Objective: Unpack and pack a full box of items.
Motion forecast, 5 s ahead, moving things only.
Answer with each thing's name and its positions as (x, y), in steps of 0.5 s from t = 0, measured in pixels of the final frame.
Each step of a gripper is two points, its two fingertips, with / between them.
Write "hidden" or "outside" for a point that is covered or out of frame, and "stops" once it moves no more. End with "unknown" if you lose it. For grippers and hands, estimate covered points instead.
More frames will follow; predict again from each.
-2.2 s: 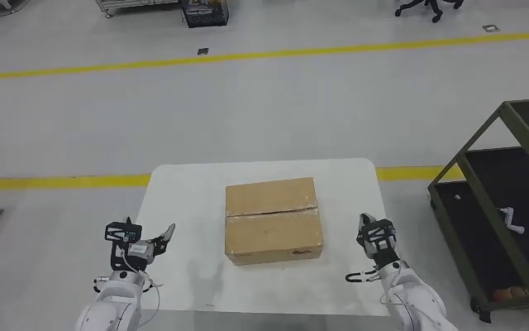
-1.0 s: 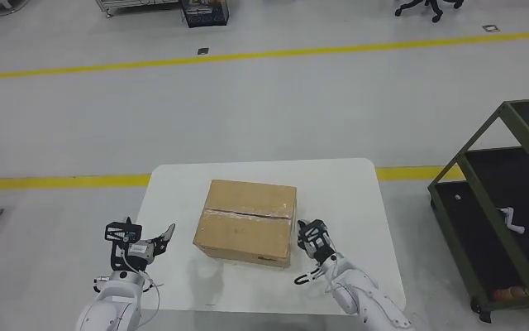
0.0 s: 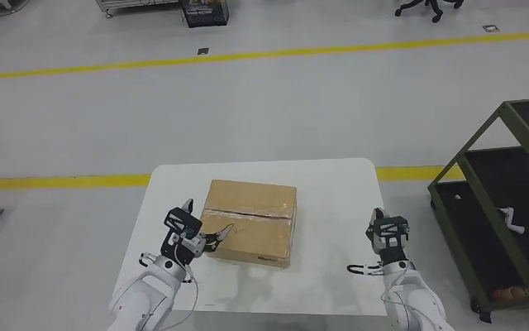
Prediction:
robot's left gripper: (188, 200)/(233, 227) (191, 195)/(237, 224) (237, 188)/(272, 224) (239, 188)/(274, 224) (271, 192)/(300, 232) (271, 194)/(300, 229) (270, 197)/(293, 226) (269, 200)/(286, 221) (270, 205)/(271, 205) (264, 197)/(265, 198) (241, 187)/(241, 187)
robot's right gripper: (373, 210)/(373, 210) (373, 211)/(374, 211) (386, 212)/(386, 212) (391, 214)/(392, 214) (388, 212)/(388, 212) (389, 214)/(389, 214) (388, 215)/(388, 215) (388, 216)/(388, 216) (384, 216)/(385, 216) (377, 213)/(378, 213) (372, 211)/(373, 210)

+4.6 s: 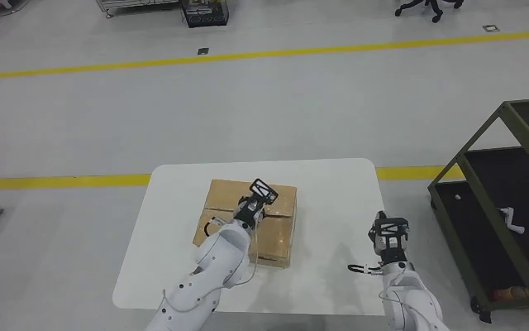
robot's left gripper: (260, 194)/(261, 194) (234, 184)/(234, 184) (198, 177)/(198, 178) (166, 178)/(167, 178) (144, 177)/(145, 177) (129, 177)/(130, 177) (104, 180)/(135, 182) (95, 190)/(150, 194) (146, 212)/(182, 226) (170, 228)/(170, 228) (179, 232)/(180, 232)
robot's right gripper: (376, 212)/(377, 212) (372, 210)/(372, 210) (361, 210)/(361, 210) (357, 211)/(357, 211) (356, 212)/(357, 212) (357, 211)/(357, 211) (357, 212)/(358, 212) (358, 214)/(358, 214) (356, 216)/(356, 216) (336, 215)/(336, 215) (306, 221)/(306, 221)

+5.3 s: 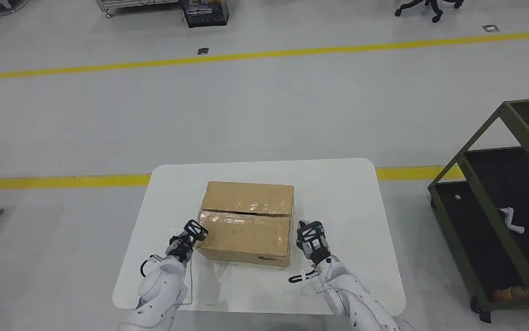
brown cardboard box: (245, 223) (250, 224) (258, 227) (267, 235) (267, 235) (267, 235) (267, 235) (267, 234) (267, 232) (271, 236) (277, 246)
robot's left gripper: (186, 233)/(187, 234) (196, 240)/(196, 240) (209, 244)/(209, 244) (210, 255)/(216, 263) (184, 221)/(223, 250) (243, 205)/(269, 245) (250, 194)/(271, 233) (247, 189)/(263, 228) (255, 191)/(262, 207) (264, 202)/(264, 203) (264, 206)/(264, 207)
robot's right gripper: (297, 223)/(298, 223) (296, 228)/(296, 228) (304, 232)/(304, 232) (318, 239)/(319, 239) (340, 226)/(340, 225) (350, 224)/(350, 224) (354, 227)/(354, 227) (352, 226)/(353, 226) (354, 227)/(354, 227) (353, 227)/(354, 227) (359, 224)/(359, 224)

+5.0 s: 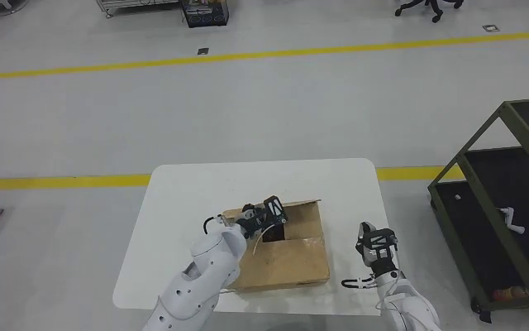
brown cardboard box: (277, 246) (276, 241) (275, 236) stops
robot's left gripper: (264, 206)/(264, 207) (256, 164)/(273, 200) (255, 156)/(273, 191) (258, 156)/(274, 191) (252, 154)/(276, 190) (234, 184)/(263, 223) (216, 202)/(251, 238) (216, 202)/(251, 238) (216, 202)/(251, 238) (206, 198)/(243, 232) (202, 199)/(240, 232)
robot's right gripper: (359, 224)/(359, 224) (361, 224)/(362, 223) (361, 225)/(362, 225) (361, 225)/(362, 225) (363, 220)/(364, 220) (350, 220)/(350, 220) (335, 225)/(336, 225) (319, 227)/(320, 227) (313, 240)/(313, 239) (318, 234)/(318, 234) (310, 229)/(314, 222)

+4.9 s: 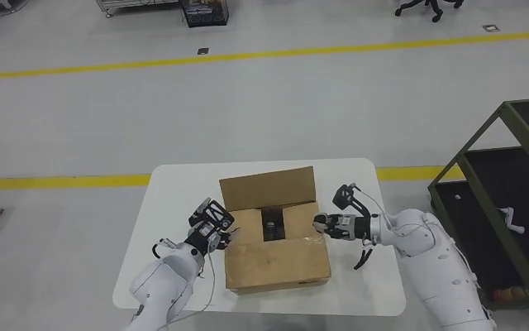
brown cardboard box: (275, 235) (275, 235) (275, 235) (275, 235) (275, 235) (275, 235) (275, 235) (275, 235) (276, 241) (276, 248) (276, 249)
robot's left gripper: (202, 198)/(240, 231) (203, 200)/(240, 234) (203, 200)/(240, 234) (207, 199)/(244, 235) (224, 201)/(256, 243) (240, 216)/(262, 265) (244, 226)/(263, 278) (246, 231)/(263, 285) (243, 229)/(262, 282) (232, 225)/(254, 275) (232, 223)/(254, 273)
robot's right gripper: (311, 227)/(313, 224) (309, 232)/(314, 224) (307, 240)/(311, 233) (305, 255)/(307, 245) (306, 282)/(307, 258) (307, 297)/(306, 263) (327, 275)/(326, 233) (318, 255)/(318, 255) (298, 282)/(298, 282) (295, 292)/(295, 291) (293, 291)/(293, 291)

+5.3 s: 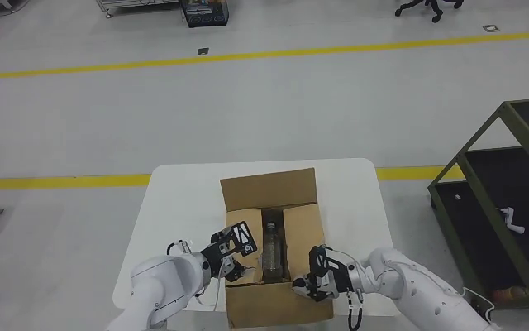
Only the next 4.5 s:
brown cardboard box: (276, 249) (276, 249) (276, 249) (270, 251) (265, 253) (262, 253) (261, 253) (258, 250) (268, 250) (283, 251)
clear plastic bottle: (272, 251) (272, 251) (272, 251) (267, 253) (264, 253) (262, 254) (261, 254) (259, 251) (267, 250) (286, 251)
robot's left gripper: (232, 223)/(254, 273) (233, 221)/(257, 270) (251, 220)/(278, 265) (252, 222)/(278, 267) (231, 219)/(262, 255) (232, 224)/(263, 258) (228, 225)/(255, 259) (230, 228)/(243, 246) (242, 229)/(243, 229) (244, 226)/(245, 226)
robot's right gripper: (292, 291)/(292, 291) (312, 243)/(312, 243) (338, 230)/(338, 229) (323, 241)/(323, 240) (310, 248)/(310, 248) (311, 247)/(311, 247) (312, 247)/(312, 247) (312, 246)/(312, 246) (315, 240)/(315, 240) (326, 230)/(326, 229)

